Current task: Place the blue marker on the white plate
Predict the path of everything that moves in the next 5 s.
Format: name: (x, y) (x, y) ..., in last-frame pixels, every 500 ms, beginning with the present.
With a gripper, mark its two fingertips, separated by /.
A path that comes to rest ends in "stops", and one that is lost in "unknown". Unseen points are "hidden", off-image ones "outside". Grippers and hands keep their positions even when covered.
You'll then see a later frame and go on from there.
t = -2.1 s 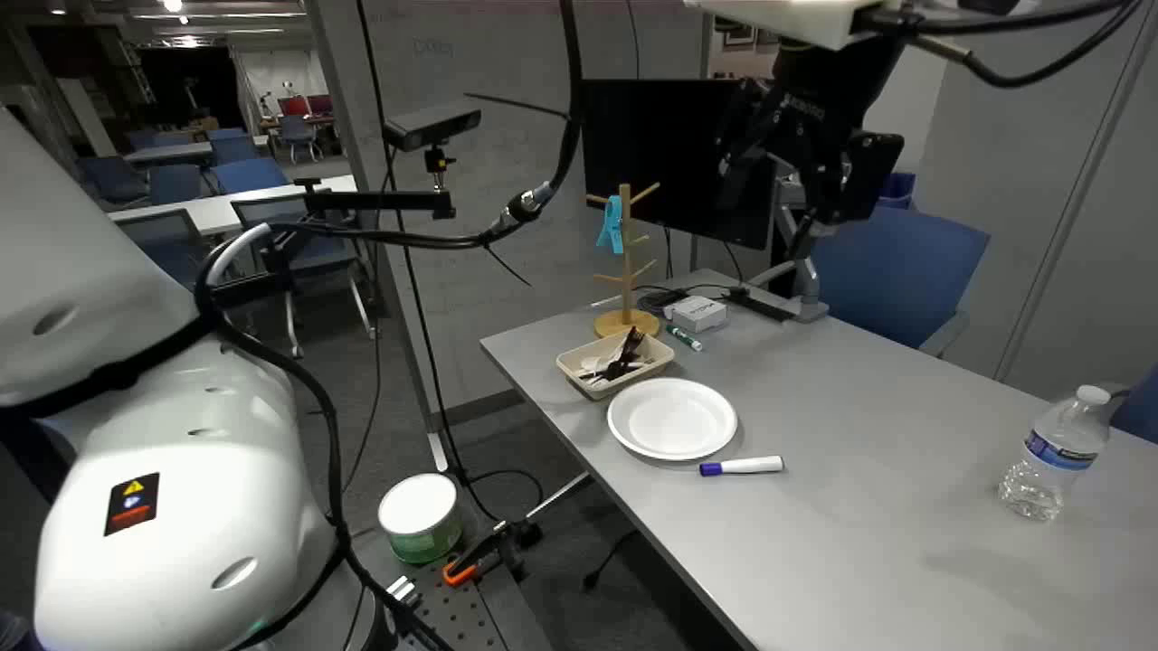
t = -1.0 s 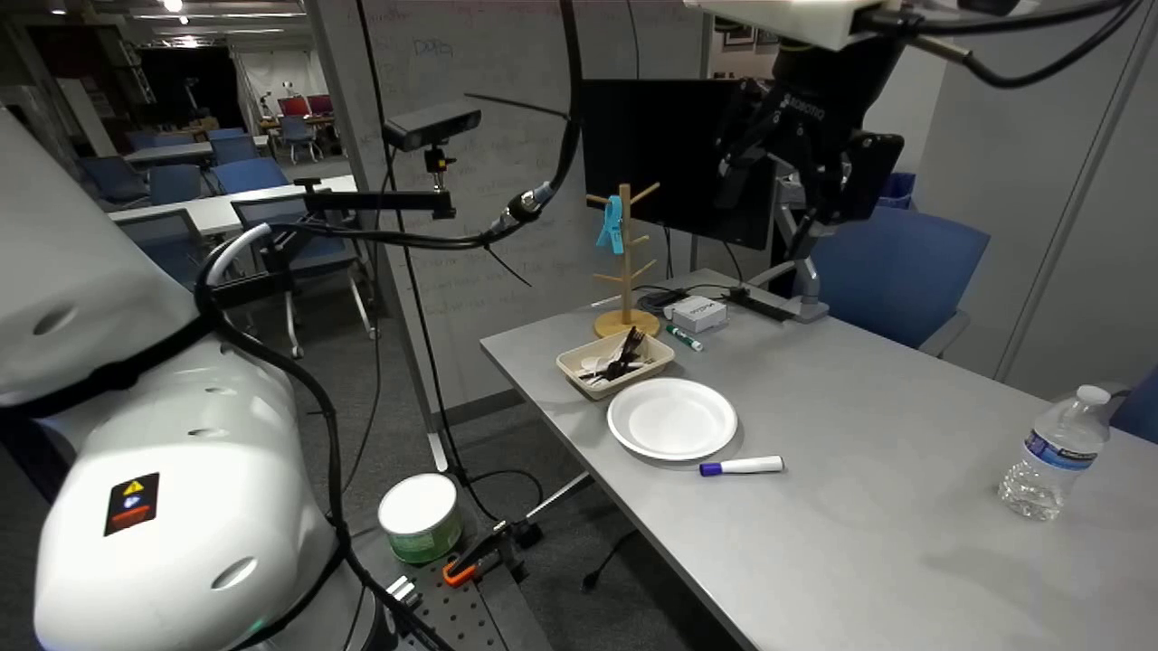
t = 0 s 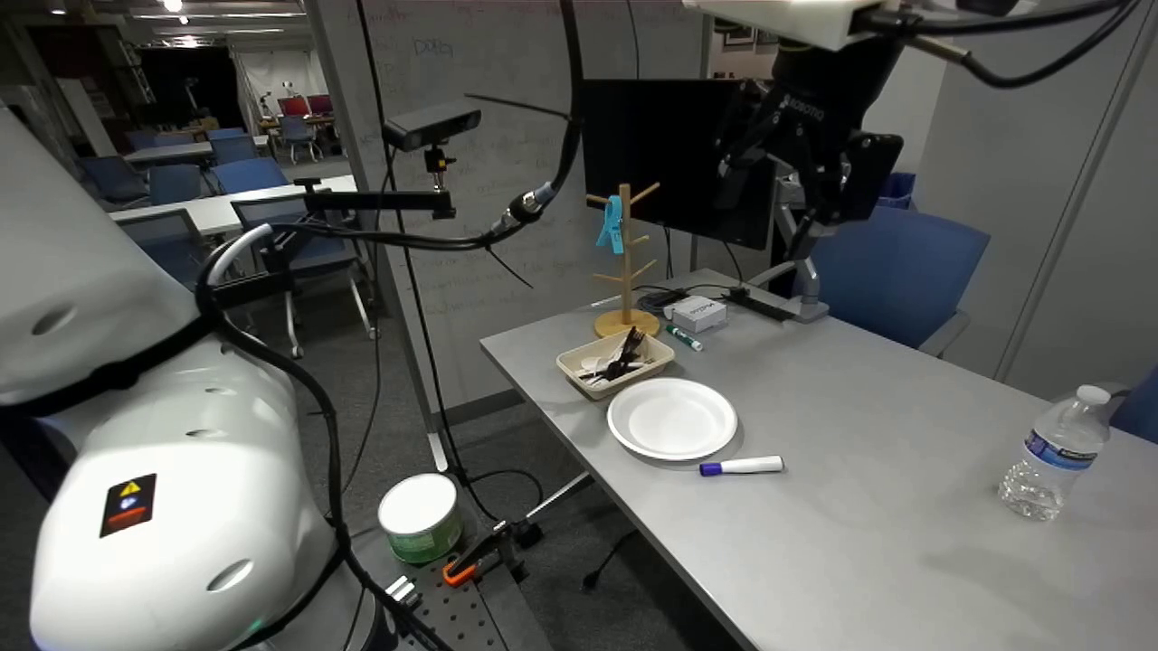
gripper: (797, 260)/(731, 212) (816, 264)/(743, 220) (820, 317)/(747, 279) (821, 318)/(751, 281) (794, 352)/(741, 315) (800, 413)/(760, 371) (804, 418)/(765, 376) (786, 441)/(751, 399) (773, 455)/(747, 414) (777, 477)/(756, 435) (778, 481)/(768, 457)

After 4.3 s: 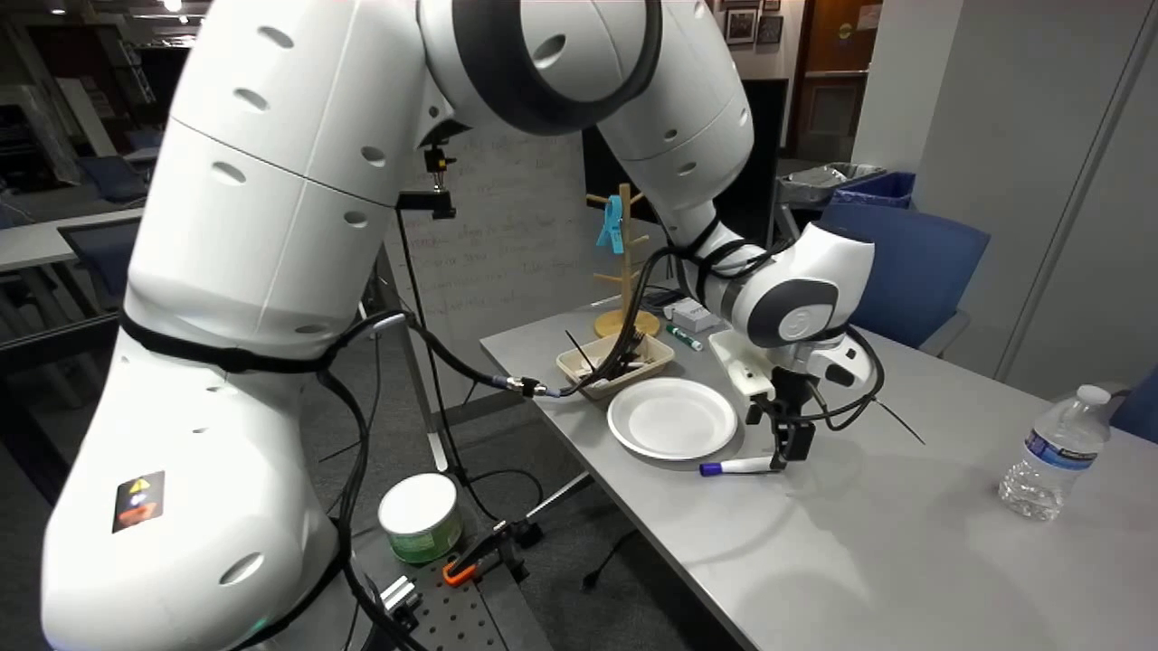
white marker with blue cap: (742, 465) (743, 465) (743, 466) (740, 458) (723, 435) (717, 430) (731, 441) (685, 408) (673, 400) (671, 411) (669, 418)
gripper: (776, 467)/(752, 426) (776, 482)/(760, 448) (781, 477)/(776, 465) (782, 474)/(777, 462) (761, 432)/(755, 421) (754, 426)/(744, 417) (772, 438)/(761, 429) (721, 401)/(711, 393) (708, 394)/(700, 385) (711, 402)/(693, 382) (714, 415)/(685, 382)

